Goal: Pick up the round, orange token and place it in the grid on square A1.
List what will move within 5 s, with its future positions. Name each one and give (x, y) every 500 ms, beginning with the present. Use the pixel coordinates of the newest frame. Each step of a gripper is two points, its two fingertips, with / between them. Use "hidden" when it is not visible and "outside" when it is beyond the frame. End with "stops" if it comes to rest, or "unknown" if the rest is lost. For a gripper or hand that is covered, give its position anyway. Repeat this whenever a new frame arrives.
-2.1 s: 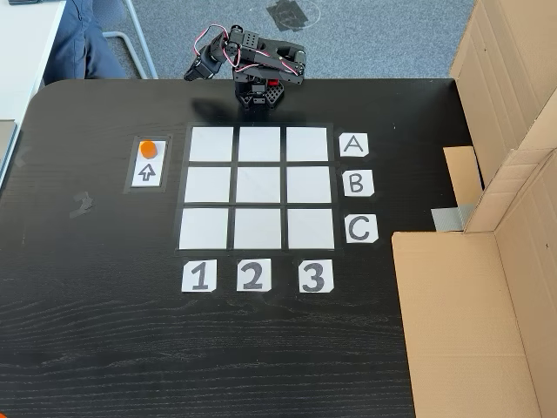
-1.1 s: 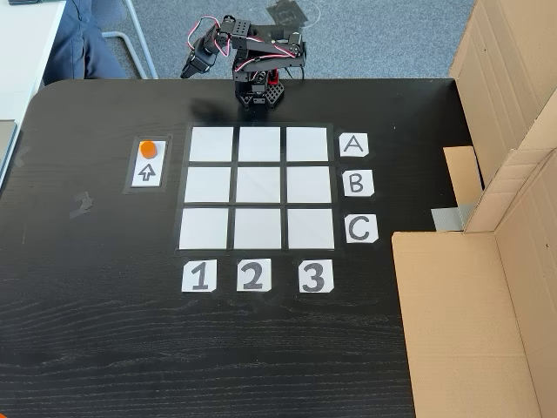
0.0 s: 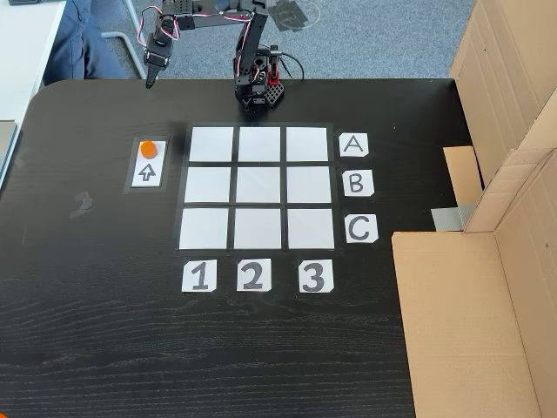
gripper: (150, 78)/(148, 86) (141, 98)/(140, 108) (136, 116)/(136, 130) (138, 131)/(140, 149) (146, 141)/(148, 160) (147, 142)/(149, 161) (147, 142)/(147, 160) (147, 140)/(147, 158) (148, 140)/(148, 158) (150, 144)/(151, 161) (150, 145)/(150, 157)

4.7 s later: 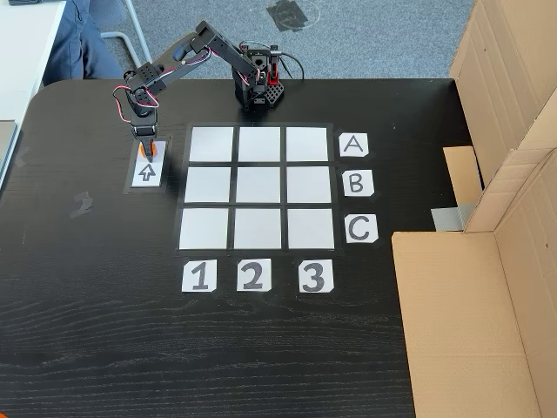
round orange token: (148, 150) (147, 147) (139, 133) (141, 105) (166, 98) (195, 104) (204, 119) (207, 127) (209, 132) (211, 137) (213, 138)
gripper: (151, 144)/(151, 161) (150, 145)/(150, 155) (142, 136)/(142, 145) (139, 104)/(139, 113) (166, 92)/(167, 100) (195, 103)/(198, 112) (205, 118)/(210, 127) (204, 128)/(209, 137) (209, 133)/(215, 141) (212, 135)/(218, 143) (210, 137)/(219, 149)

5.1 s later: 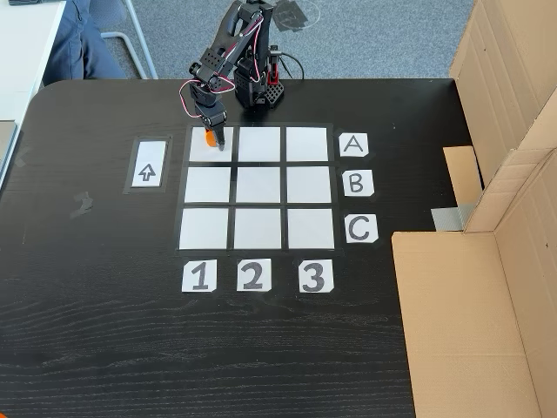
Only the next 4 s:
gripper: (210, 137)/(221, 150) (187, 131)/(197, 151) (142, 87)/(143, 107) (146, 36)/(142, 45) (168, 44)/(167, 45) (183, 69)/(183, 69) (186, 73)/(186, 73) stops

